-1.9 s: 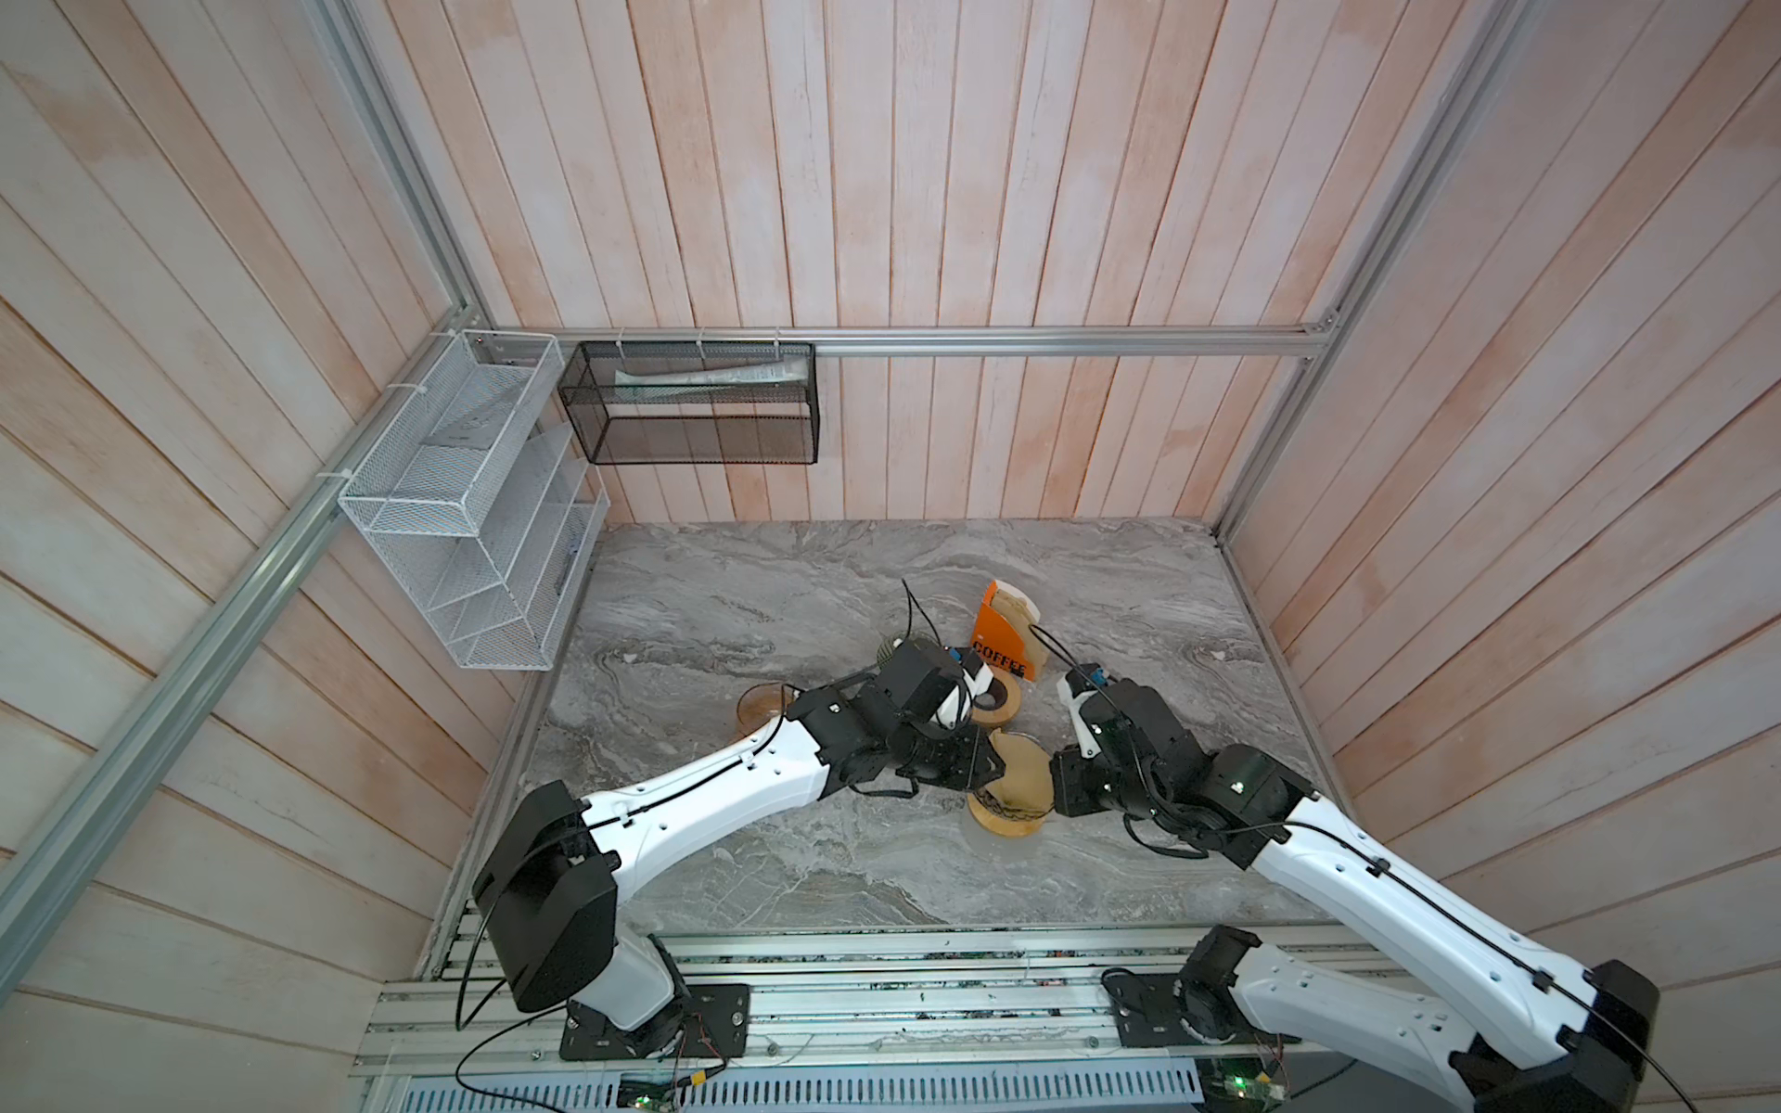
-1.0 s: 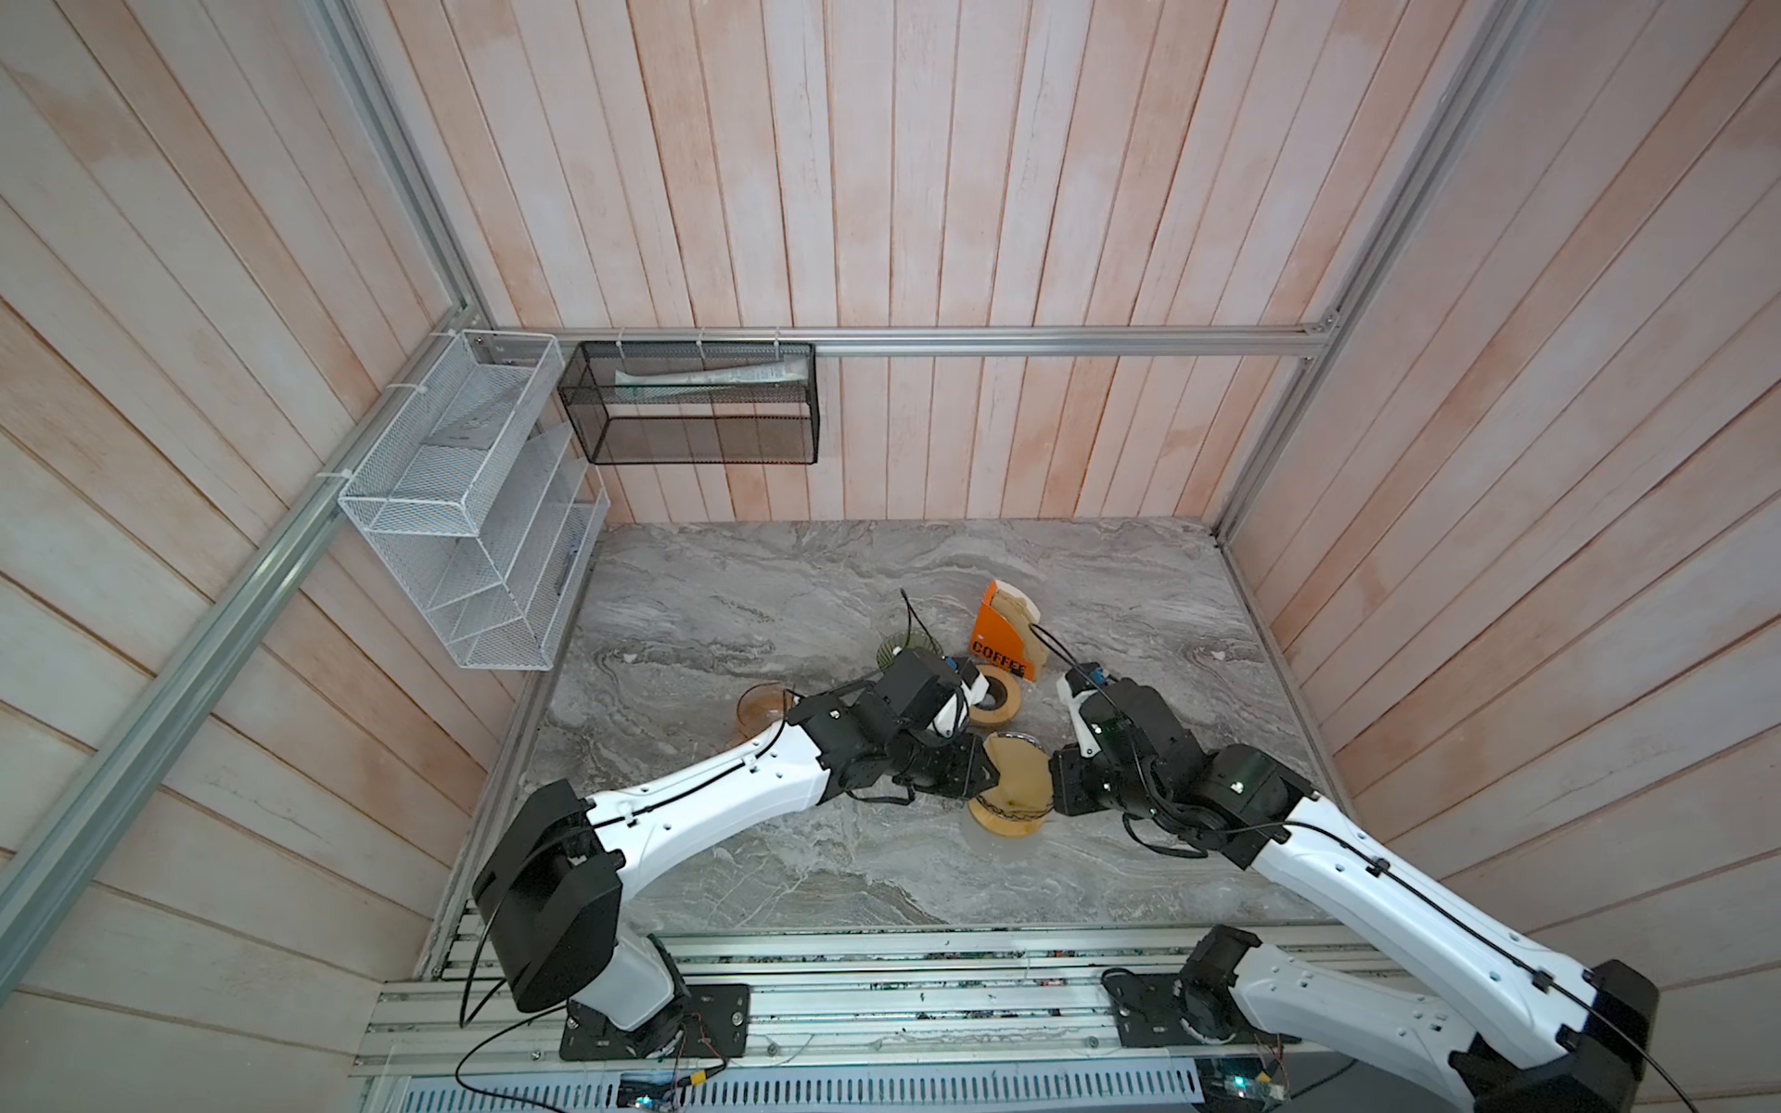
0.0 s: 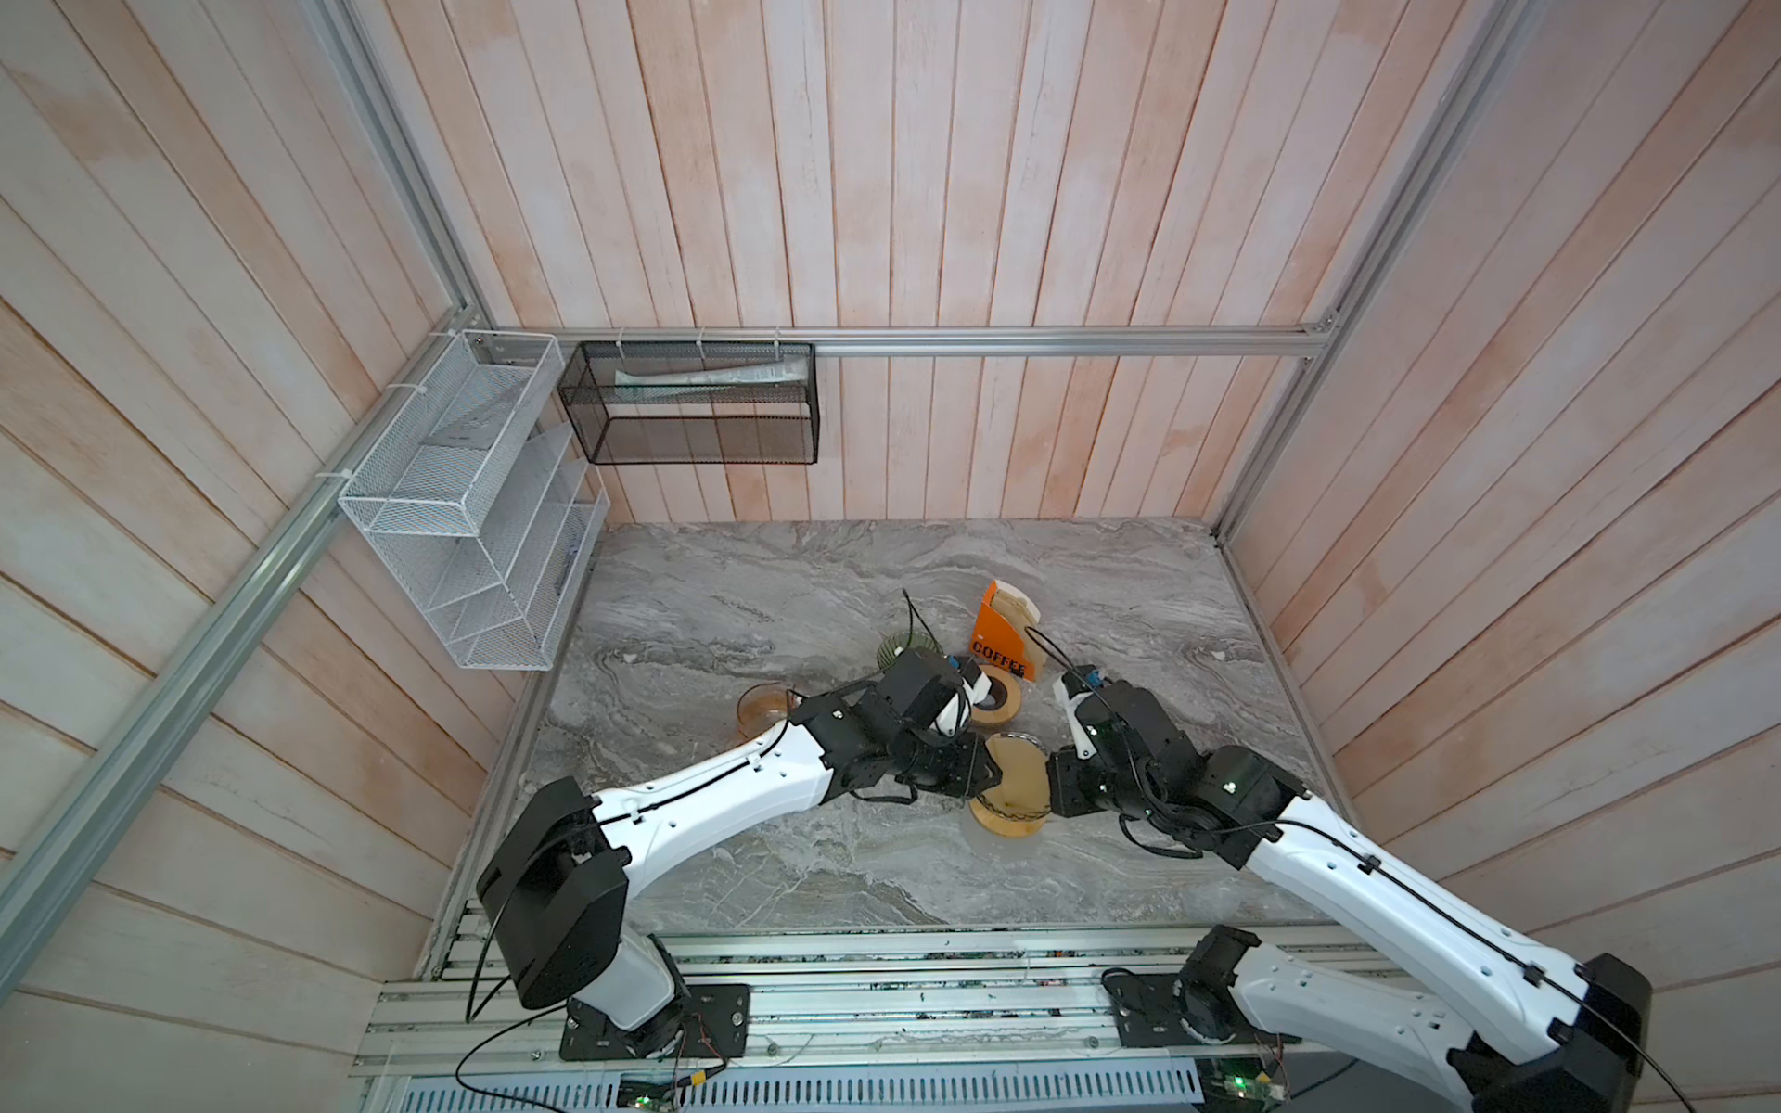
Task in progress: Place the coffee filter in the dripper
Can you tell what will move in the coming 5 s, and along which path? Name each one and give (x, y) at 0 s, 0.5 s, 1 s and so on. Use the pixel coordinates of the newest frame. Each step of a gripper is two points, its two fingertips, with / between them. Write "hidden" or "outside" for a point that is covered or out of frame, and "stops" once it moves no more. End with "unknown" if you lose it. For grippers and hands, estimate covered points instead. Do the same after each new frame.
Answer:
left gripper: (1002, 774)/(993, 787) (1004, 774)/(993, 785) (1005, 774)/(993, 785) (1006, 772)/(995, 783) (1006, 759)/(996, 771) (965, 716)/(954, 735) (885, 667)/(869, 698) (806, 705)/(794, 731) (741, 734)/(733, 756) (732, 732)/(723, 751) (726, 746)/(718, 762)
right gripper: (1046, 760)/(1052, 787) (1044, 760)/(1050, 787) (1042, 760)/(1049, 787) (1041, 758)/(1049, 786) (1043, 750)/(1050, 777) (1036, 731)/(1045, 758) (1018, 695)/(1030, 720) (1015, 684)/(1028, 710) (1012, 676)/(1026, 701) stops

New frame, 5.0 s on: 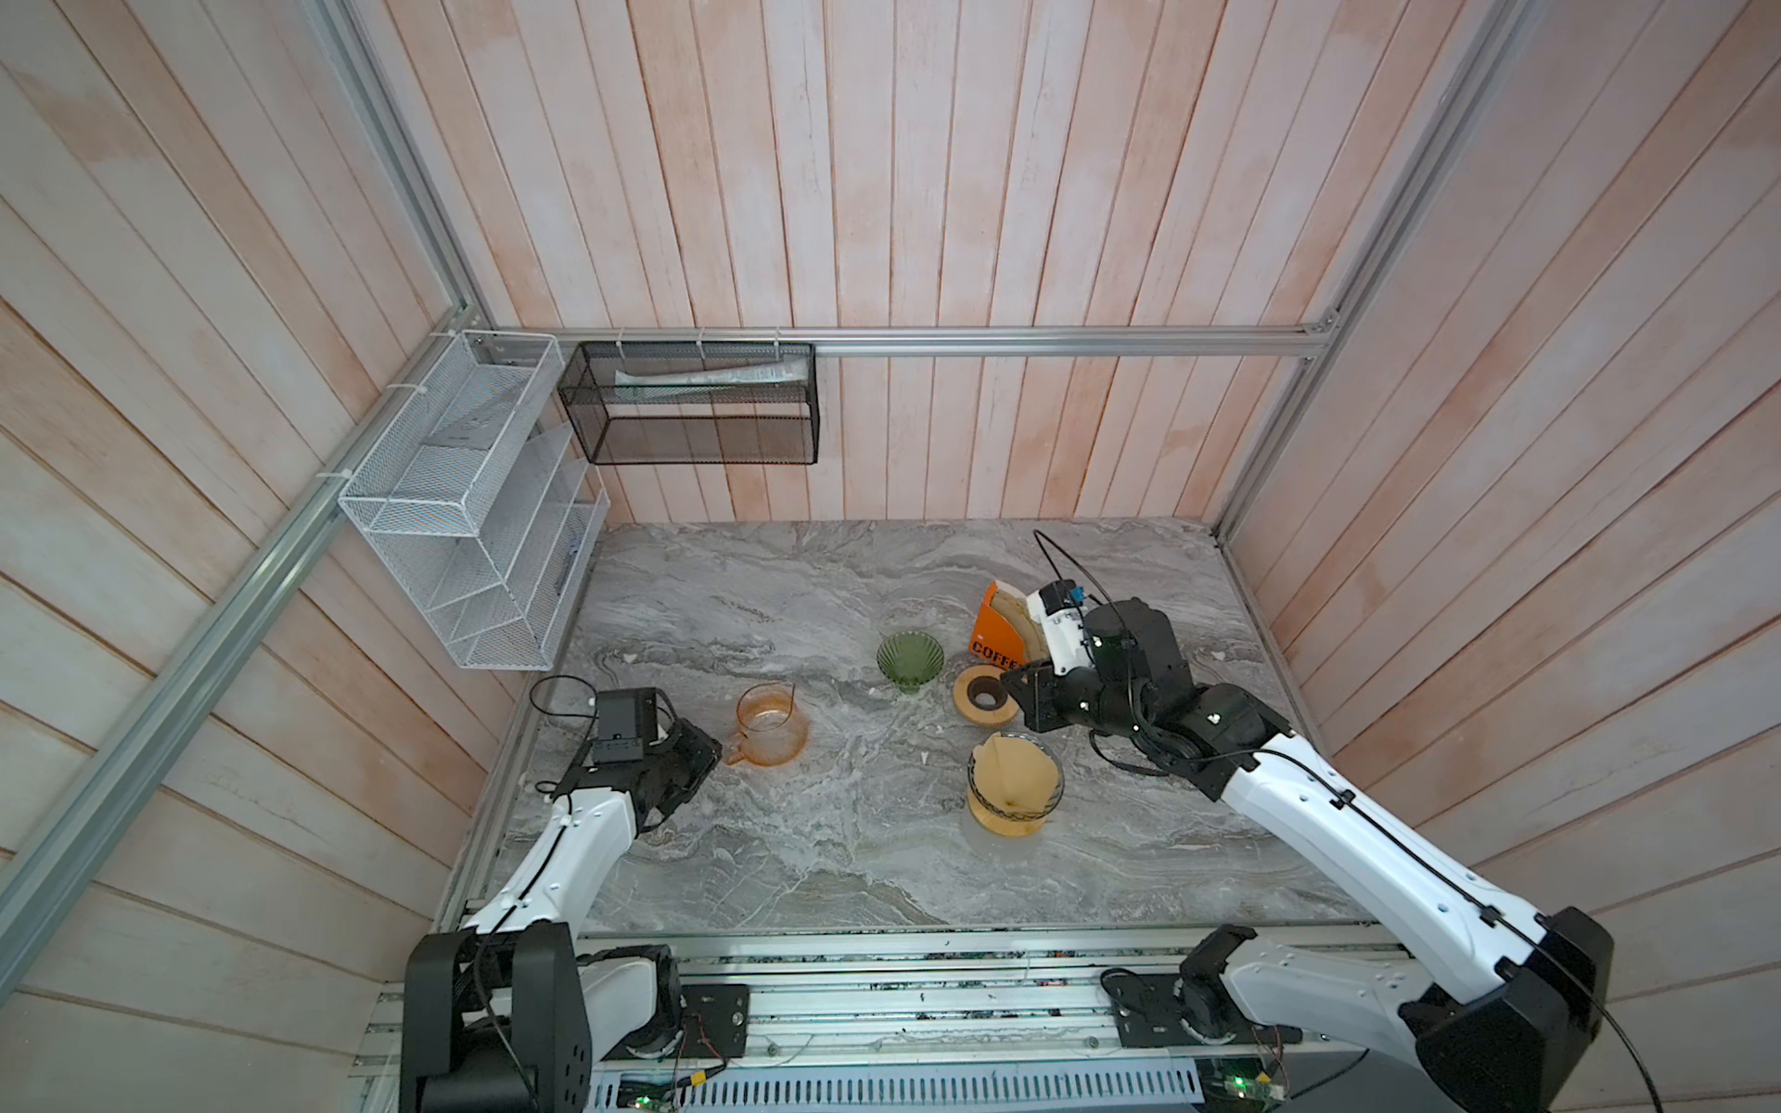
orange glass pitcher: (771, 726) (774, 726) (779, 723) (779, 723) (778, 723) (776, 723) (777, 724) (779, 726) (812, 740) (854, 774) (873, 800)
left gripper: (726, 746)/(718, 762) (738, 751)/(732, 762) (755, 760)/(754, 767) (763, 760)/(766, 766) (770, 760)/(777, 764) (777, 760)/(785, 762) (782, 760)/(791, 762) (785, 760)/(793, 762) (818, 779)/(827, 782) (857, 821)/(865, 824) (872, 851)/(880, 853)

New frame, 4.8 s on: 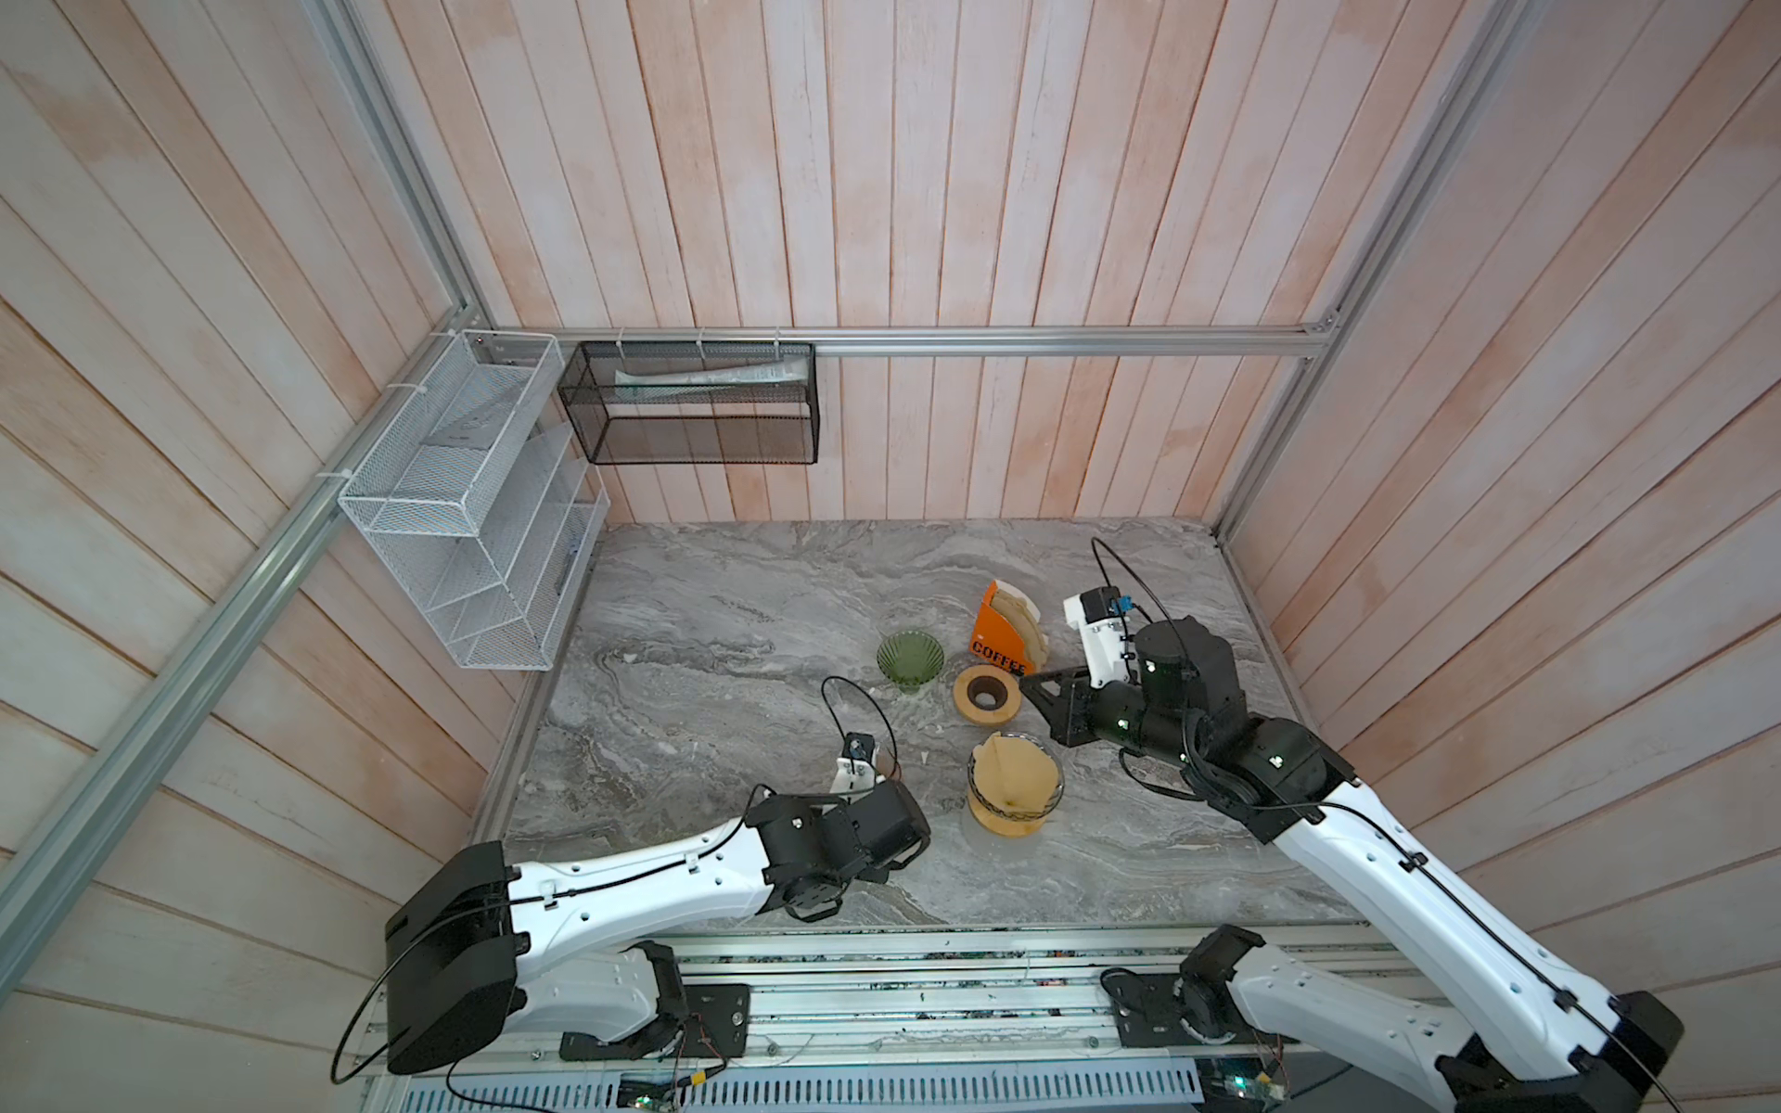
orange glass pitcher: (871, 796) (876, 805) (870, 811) (864, 815) (856, 815) (843, 815) (835, 814) stops
left gripper: (871, 846)/(879, 849) (873, 857)/(882, 860) (863, 864)/(871, 867) (851, 865)/(859, 868) (833, 863)/(842, 868) (803, 849)/(809, 857) (788, 836)/(791, 846) (779, 822)/(782, 834) (774, 807)/(776, 824) (776, 787)/(788, 815) (857, 726)/(860, 762)
right gripper: (1019, 682)/(1035, 704) (1012, 686)/(1028, 706) (1010, 687)/(1027, 707) (1003, 687)/(1020, 707) (997, 687)/(1014, 707) (994, 687)/(1011, 707) (992, 686)/(1008, 705) (991, 684)/(1007, 704) (988, 684)/(1005, 704) (980, 679)/(996, 701) (1024, 643)/(1041, 671)

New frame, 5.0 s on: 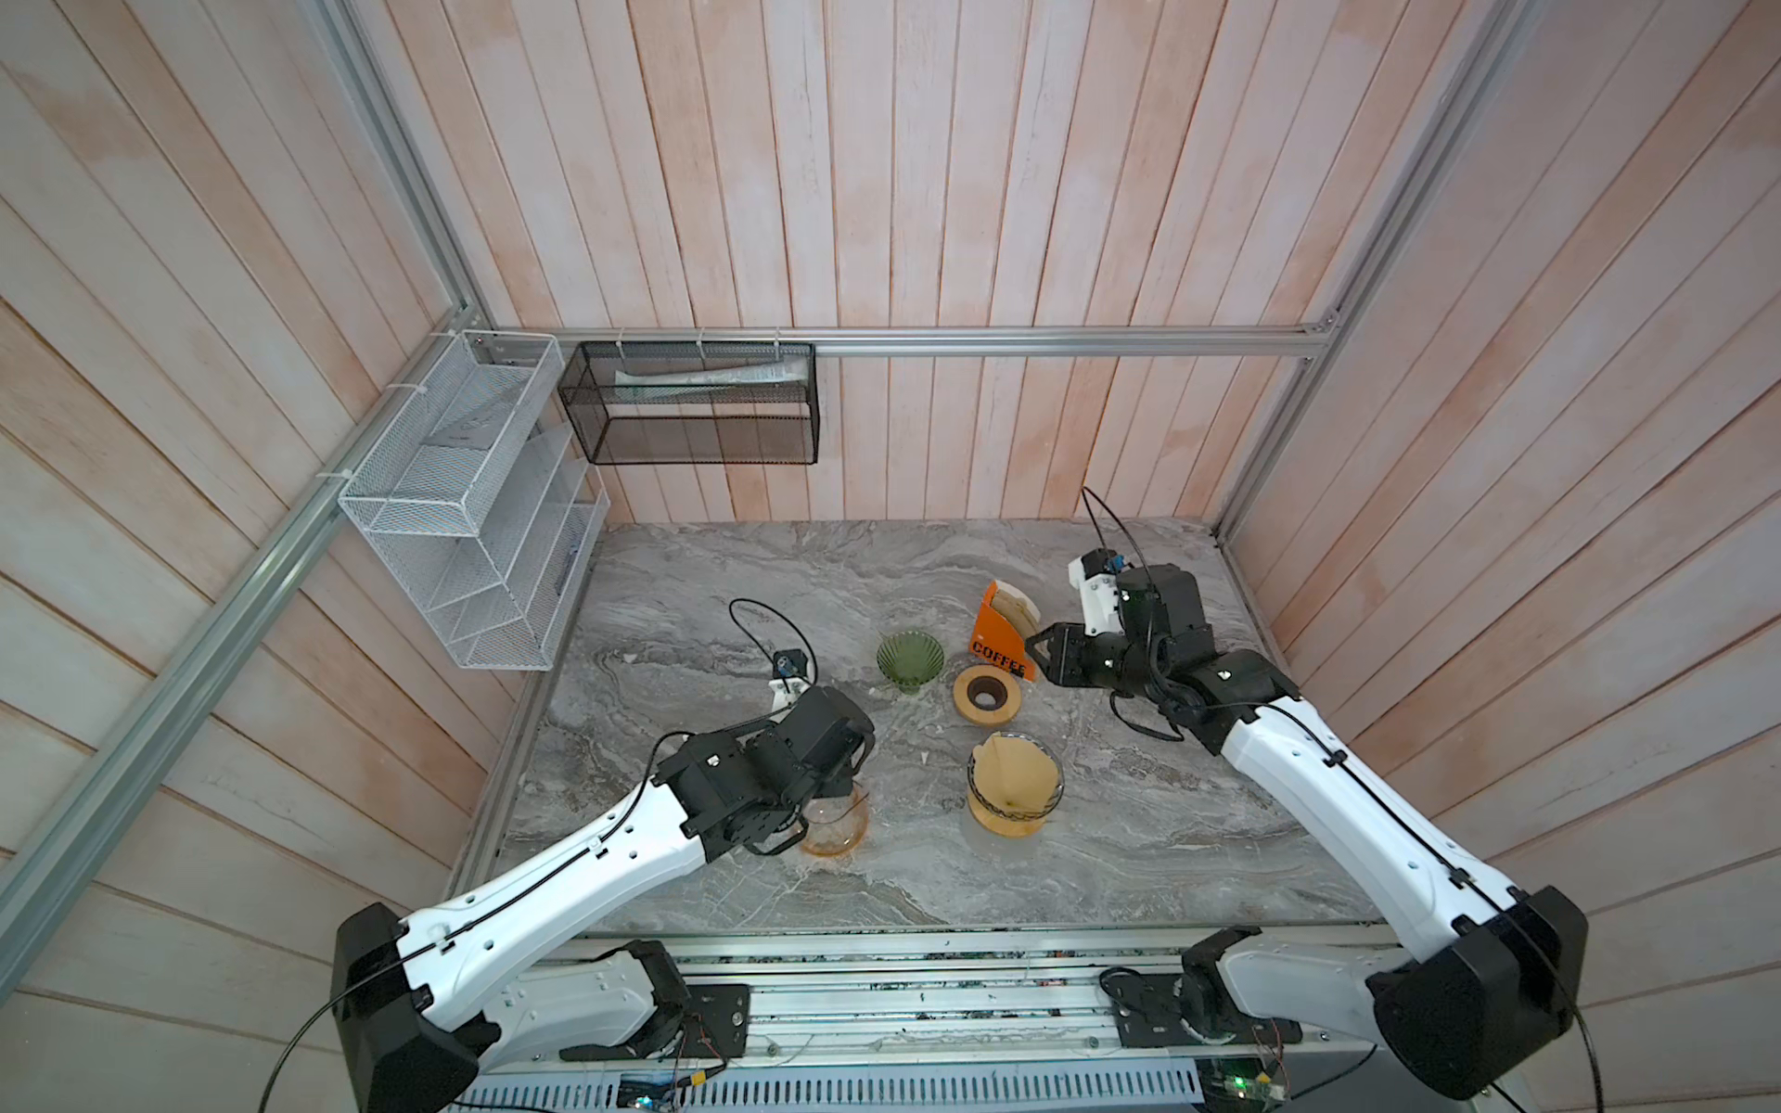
wooden ring holder: (985, 696) (985, 696) (985, 696) (985, 696) (985, 696) (985, 696) (995, 695) (1004, 693) (1016, 678) (1030, 641) (994, 642)
left gripper: (857, 726)/(860, 762) (863, 671)/(857, 707) (871, 654)/(865, 690) (854, 646)/(849, 682) (851, 640)/(846, 676) (846, 646)/(840, 682) (841, 653)/(834, 690) (835, 661)/(828, 699) (833, 663)/(824, 702) (834, 656)/(826, 695) (817, 653)/(811, 693)
right gripper: (1024, 643)/(1041, 671) (1016, 690)/(1027, 715) (1016, 684)/(1024, 707) (1002, 682)/(1010, 698) (996, 684)/(1007, 698) (993, 687)/(1007, 701) (1004, 687)/(1016, 701) (1015, 687)/(1024, 701) (1027, 674)/(1035, 688) (1043, 640)/(1049, 656) (1008, 640)/(1015, 656)

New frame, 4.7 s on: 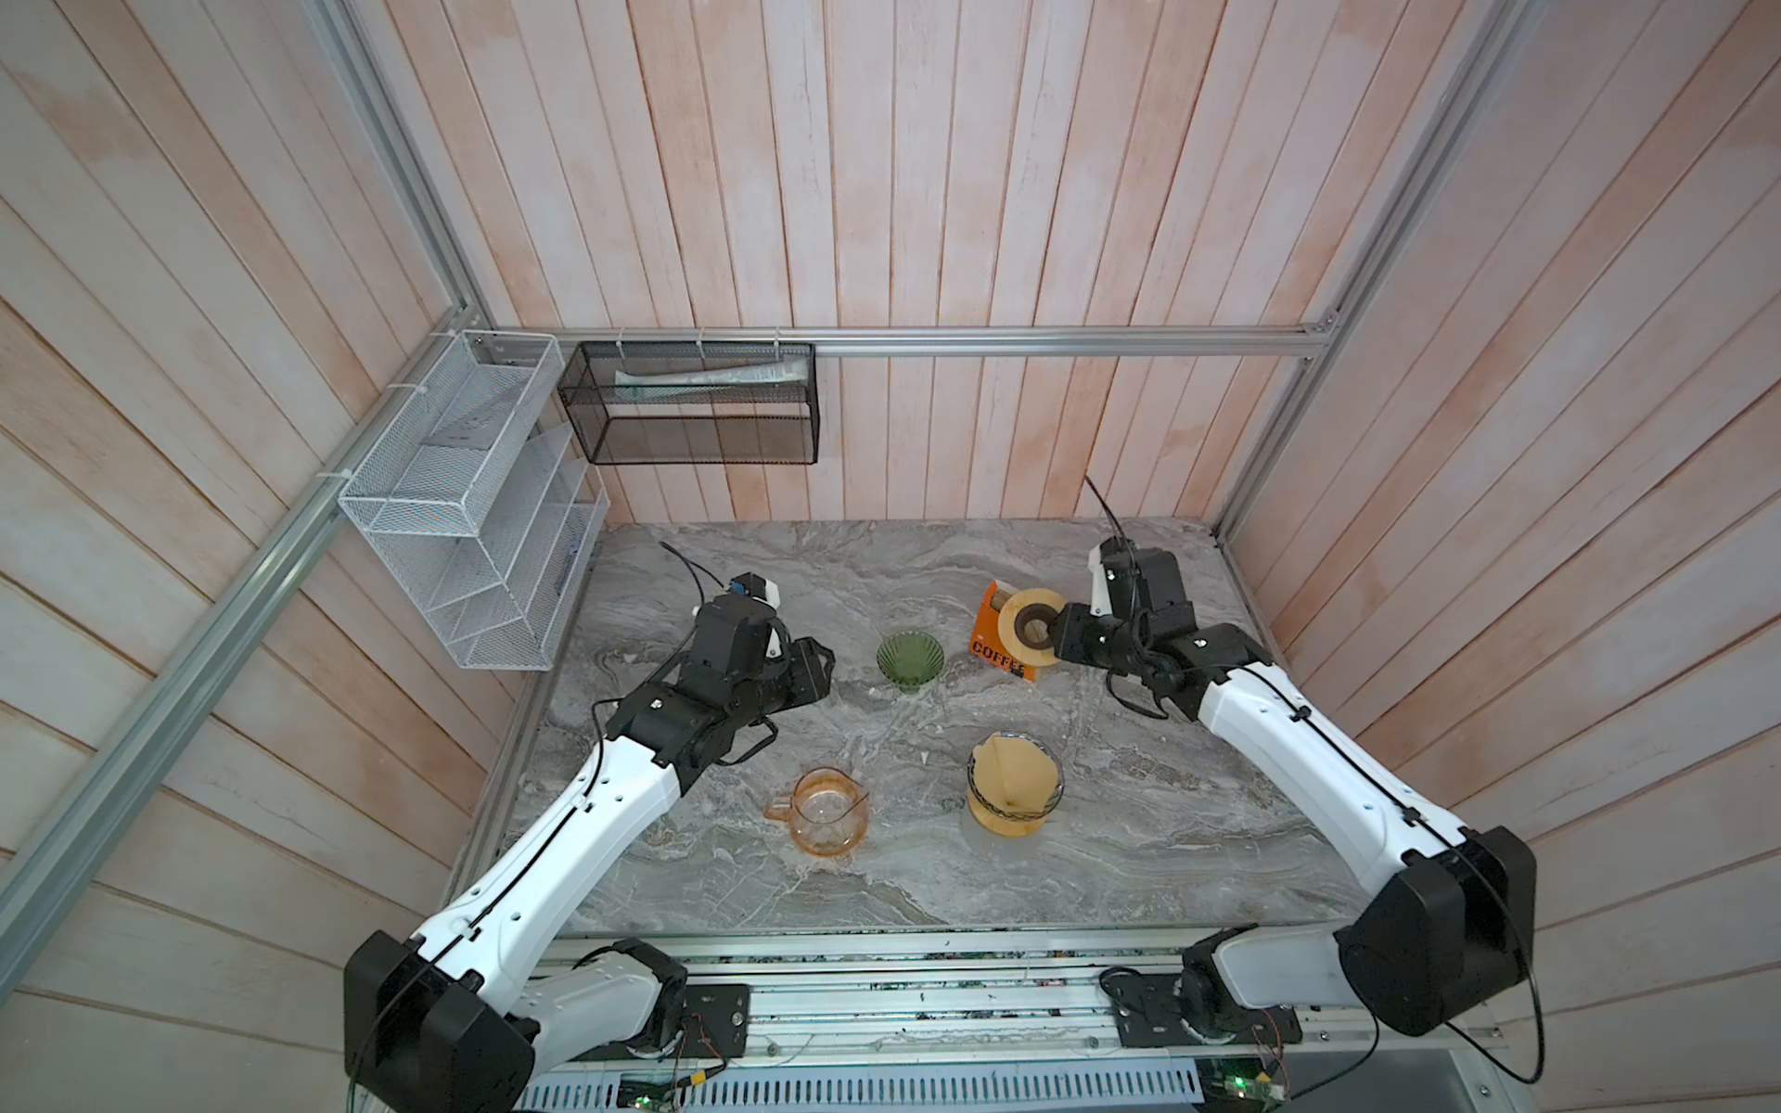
wooden ring holder: (1035, 626) (967, 652) (899, 679) (835, 754) (818, 785) stops
left gripper: (835, 654)/(827, 693) (806, 652)/(800, 693) (776, 651)/(774, 693) (746, 673)/(749, 715) (751, 662)/(749, 701) (757, 668)/(751, 710) (757, 668)/(754, 710) (757, 668)/(754, 710) (760, 669)/(756, 711) (768, 671)/(760, 712) (821, 618)/(807, 657)
right gripper: (1049, 626)/(1055, 643) (981, 650)/(988, 665) (913, 673)/(921, 687) (846, 746)/(857, 760) (829, 774)/(840, 787) (827, 776)/(838, 790) (829, 776)/(840, 790) (832, 774)/(843, 796) (838, 746)/(854, 770) (851, 712)/(874, 740) (927, 673)/(949, 715)

